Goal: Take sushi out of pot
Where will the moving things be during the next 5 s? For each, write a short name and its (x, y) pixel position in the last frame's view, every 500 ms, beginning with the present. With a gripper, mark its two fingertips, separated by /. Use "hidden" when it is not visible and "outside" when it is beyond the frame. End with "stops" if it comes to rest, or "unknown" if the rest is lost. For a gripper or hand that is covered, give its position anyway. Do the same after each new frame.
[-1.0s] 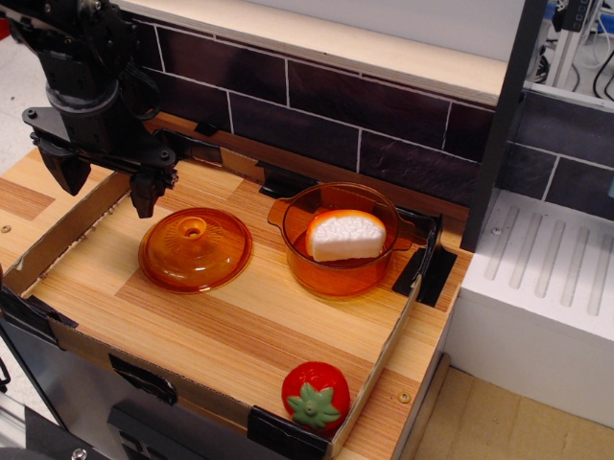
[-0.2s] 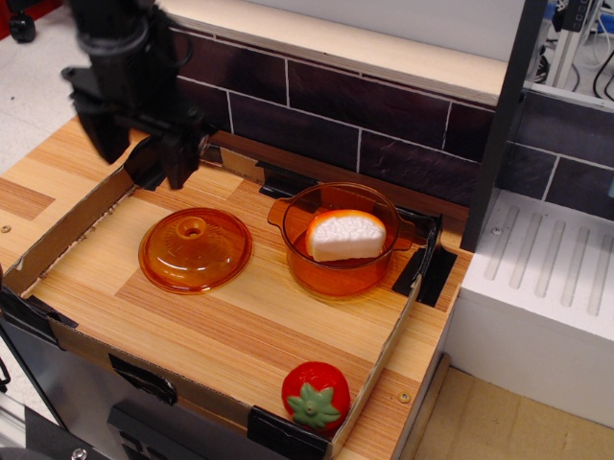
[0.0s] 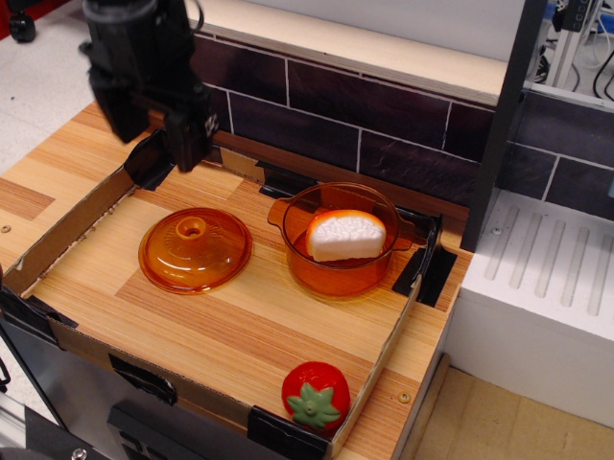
white and orange sushi: (346, 236) (346, 236) (346, 236) (346, 236) (346, 236) (345, 234) (349, 240) (339, 198) (275, 203) (204, 277) (180, 315)
black robot gripper: (129, 142)/(186, 172) (211, 147)/(253, 183) (293, 151)/(319, 195) (314, 175)/(339, 218) (331, 198)/(358, 241) (331, 221)/(356, 261) (341, 236)/(355, 261) (330, 195)/(346, 219) (270, 203)/(281, 228) (205, 278)/(205, 304) (185, 314)/(180, 339)

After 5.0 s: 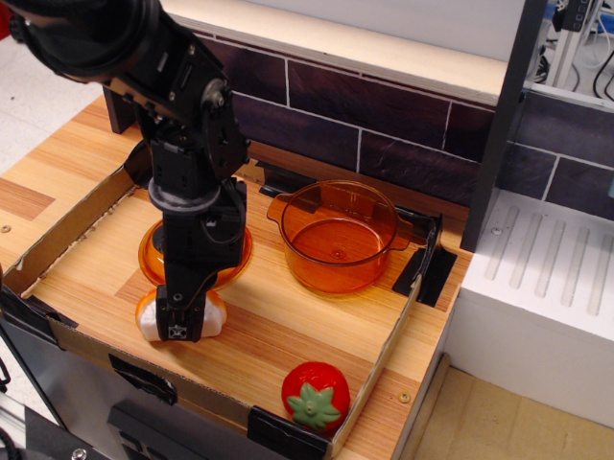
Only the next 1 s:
black robot gripper: (185, 314)/(180, 339) (186, 297)/(182, 341) (198, 198)/(206, 246)

